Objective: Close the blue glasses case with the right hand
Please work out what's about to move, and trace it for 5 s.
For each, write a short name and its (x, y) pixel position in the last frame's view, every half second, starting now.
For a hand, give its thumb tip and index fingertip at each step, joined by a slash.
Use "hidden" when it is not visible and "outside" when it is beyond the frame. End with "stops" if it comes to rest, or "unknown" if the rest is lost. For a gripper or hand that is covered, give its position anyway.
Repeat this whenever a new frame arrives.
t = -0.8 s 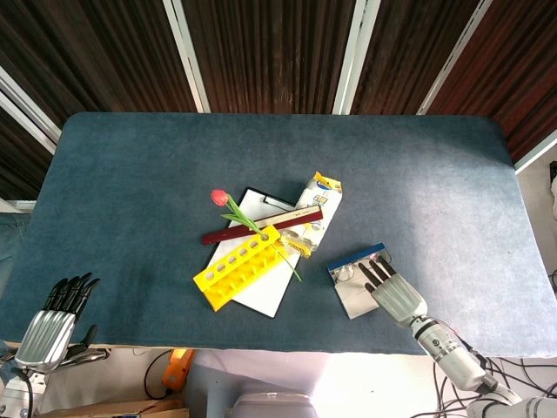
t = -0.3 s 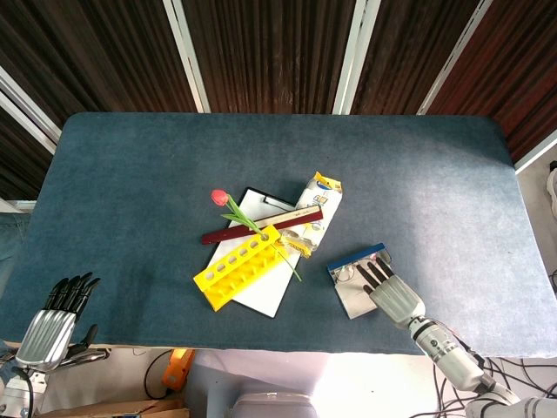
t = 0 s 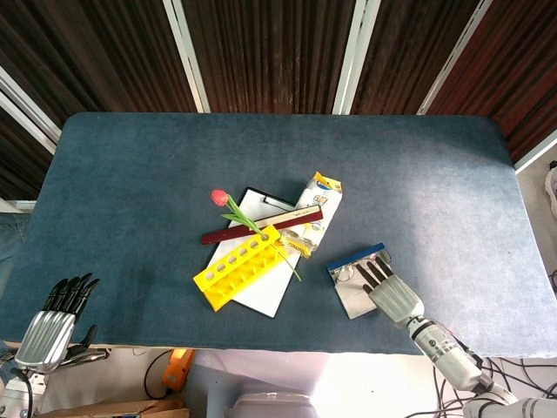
blue glasses case: (366, 280) (366, 280) (363, 277) (360, 272) (357, 264) (356, 260) (355, 254) (356, 244) (357, 237) stops
right robot hand: (379, 310)/(364, 286) (377, 311)/(362, 285) (377, 306)/(363, 284) (375, 298)/(361, 281) (371, 287)/(358, 273) (369, 279)/(357, 266) (369, 269)/(358, 255) (369, 253)/(359, 233) (368, 236)/(359, 217) (376, 229)/(366, 192) (382, 250)/(370, 198)

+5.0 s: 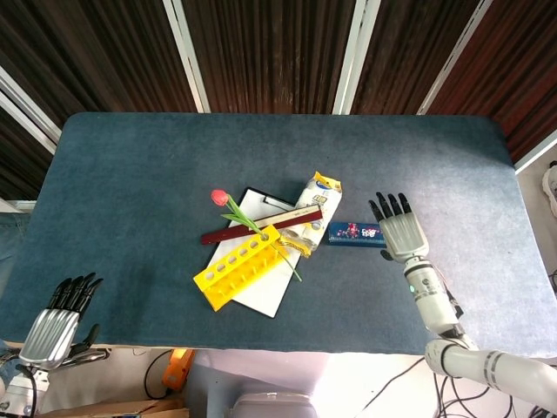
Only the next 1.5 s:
right robot hand: (382, 253)/(370, 200) (377, 253)/(367, 216) (376, 250)/(365, 217) (392, 266)/(381, 212)

